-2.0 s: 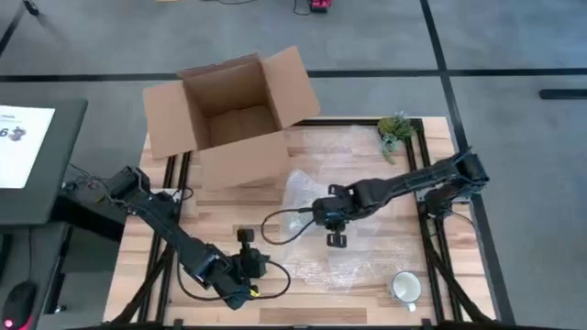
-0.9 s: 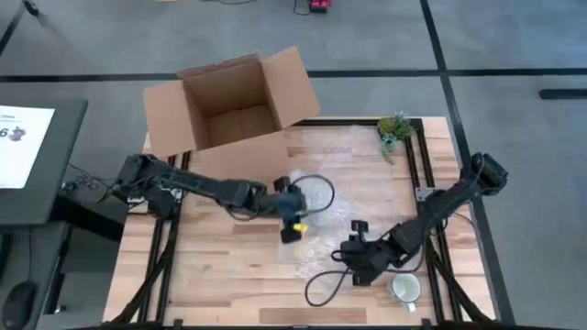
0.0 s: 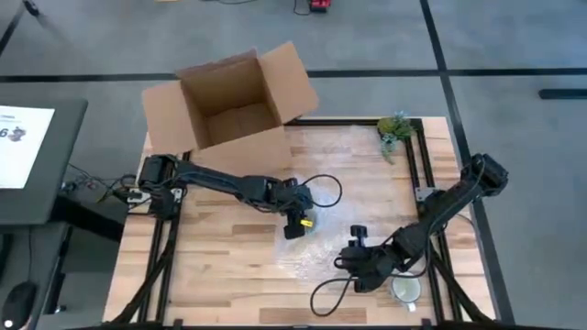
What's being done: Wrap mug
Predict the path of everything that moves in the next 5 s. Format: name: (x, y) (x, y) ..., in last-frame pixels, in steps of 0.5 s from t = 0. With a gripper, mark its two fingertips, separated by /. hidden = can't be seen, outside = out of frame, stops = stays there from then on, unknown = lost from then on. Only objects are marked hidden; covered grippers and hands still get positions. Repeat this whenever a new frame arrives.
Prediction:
pale ceramic mug: (305, 217) (293, 223) (292, 222) stops
clear bubble wrap sheet: (312, 231) (298, 249) (296, 249) (293, 248) (293, 247) (293, 246) (293, 245) (293, 244) (293, 244) (293, 244) (302, 244)
left gripper: (299, 202)/(301, 210) (290, 212)/(289, 219) (287, 211)/(286, 218) (284, 210)/(283, 218) (283, 210)/(282, 217) (283, 209)/(282, 217) (283, 208)/(282, 216) (282, 202)/(280, 219) (278, 203)/(274, 225) (271, 211)/(267, 233) (274, 214)/(270, 235)
right gripper: (338, 254)/(341, 267) (338, 257)/(341, 270) (337, 260)/(340, 271) (336, 264)/(338, 273) (337, 261)/(339, 271) (340, 253)/(342, 265) (336, 245)/(338, 260) (326, 245)/(329, 259) (320, 244)/(322, 256) (316, 239)/(318, 250) (311, 233)/(312, 242)

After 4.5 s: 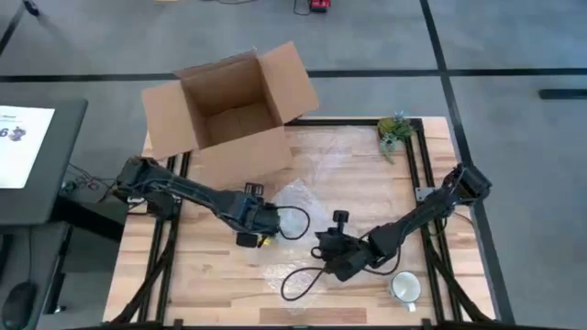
clear bubble wrap sheet: (293, 244) (302, 244) (310, 244) (315, 244) (318, 245) (318, 245) (319, 245) stops
left gripper: (271, 211)/(267, 233) (274, 214)/(270, 235) (277, 217)/(273, 237) (282, 219)/(279, 236) (290, 221)/(287, 233) (290, 225)/(289, 230) (289, 225)/(289, 231) (287, 225)/(284, 235) (280, 226)/(276, 242) (271, 234)/(268, 250) (266, 237)/(266, 253)
right gripper: (316, 239)/(318, 250) (311, 233)/(312, 242) (306, 226)/(306, 233) (304, 224)/(305, 230) (305, 225)/(306, 231) (311, 221)/(313, 235) (308, 218)/(310, 234) (302, 219)/(303, 234) (306, 222)/(307, 233) (303, 226)/(304, 234) (301, 225)/(302, 231)

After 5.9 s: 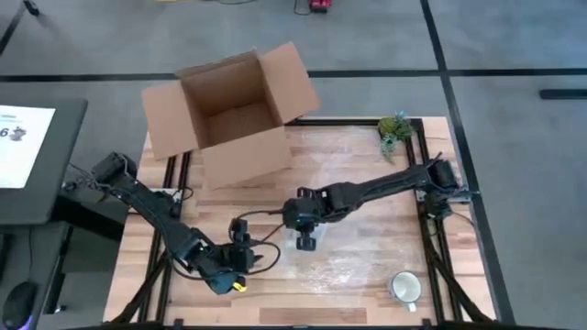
clear bubble wrap sheet: (324, 245) (328, 245) (332, 245) stops
right gripper: (301, 220)/(301, 226) (304, 224)/(304, 230) (307, 227)/(307, 234) (309, 230)/(310, 237) (310, 229)/(311, 236) (307, 232)/(309, 239) (309, 233)/(311, 240) stops

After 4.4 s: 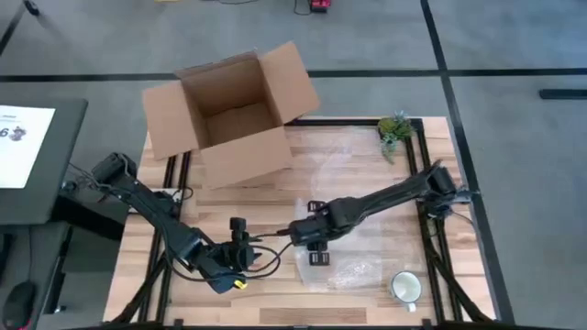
left gripper: (260, 240)/(261, 255) (260, 240)/(261, 255) (260, 240)/(261, 255) (260, 240)/(261, 255) (260, 242)/(262, 256) (285, 231)/(287, 246) (298, 220)/(301, 237) (298, 217)/(301, 231) (302, 220)/(303, 226) (302, 220)/(303, 226) (297, 219)/(297, 226)
right gripper: (313, 231)/(314, 238) (313, 232)/(314, 239) (313, 233)/(314, 241) (318, 231)/(319, 244) (334, 241)/(333, 256) (336, 261)/(335, 276) (336, 266)/(335, 281) (334, 268)/(332, 282) (330, 265)/(327, 278) (323, 255)/(320, 265) (319, 249)/(315, 259)

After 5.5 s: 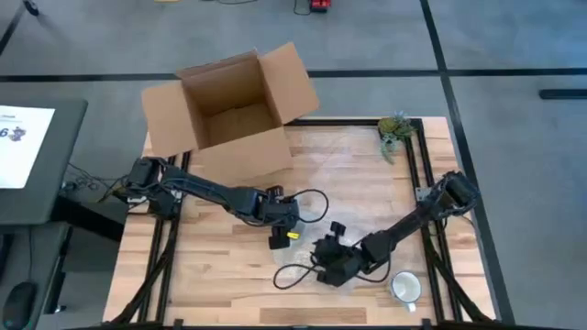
pale ceramic mug: (297, 233) (290, 231) (286, 226) (284, 224) (282, 221) (278, 219) (271, 218) (264, 216) (259, 215) stops
clear bubble wrap sheet: (320, 245) (311, 243) (307, 240) (304, 238) (301, 236) (297, 234) (285, 233) (274, 232) (266, 230) (263, 229) (261, 227)
left gripper: (288, 218)/(288, 225) (281, 215)/(281, 222) (278, 213)/(278, 219) (275, 211)/(275, 217) (273, 209)/(272, 215) (269, 207)/(268, 214) (262, 207)/(261, 213) (255, 206)/(253, 213) (251, 205)/(249, 214) (253, 203)/(250, 218) (248, 206)/(246, 226)
right gripper: (316, 245)/(311, 258) (338, 263)/(337, 277) (342, 272)/(346, 283) (334, 270)/(338, 282) (326, 268)/(331, 280) (319, 266)/(324, 278) (317, 261)/(322, 274) (314, 257)/(319, 269) (310, 253)/(316, 267) (306, 252)/(312, 267) (300, 249)/(306, 265)

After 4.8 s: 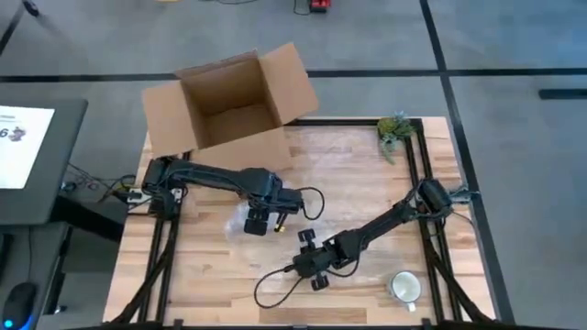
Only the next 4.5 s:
left gripper: (254, 202)/(250, 221) (239, 213)/(240, 233) (220, 231)/(225, 248) (211, 257)/(213, 274) (217, 272)/(216, 289) (225, 262)/(226, 278) (222, 246)/(226, 260) (219, 229)/(227, 243) (214, 225)/(220, 238) (213, 225)/(219, 238)
right gripper: (304, 251)/(310, 267) (296, 245)/(300, 262) (287, 232)/(286, 248) (281, 214)/(275, 231) (282, 221)/(280, 238) (290, 253)/(299, 269) (296, 267)/(305, 283) (302, 282)/(311, 298) (292, 267)/(300, 283) (283, 267)/(293, 282)

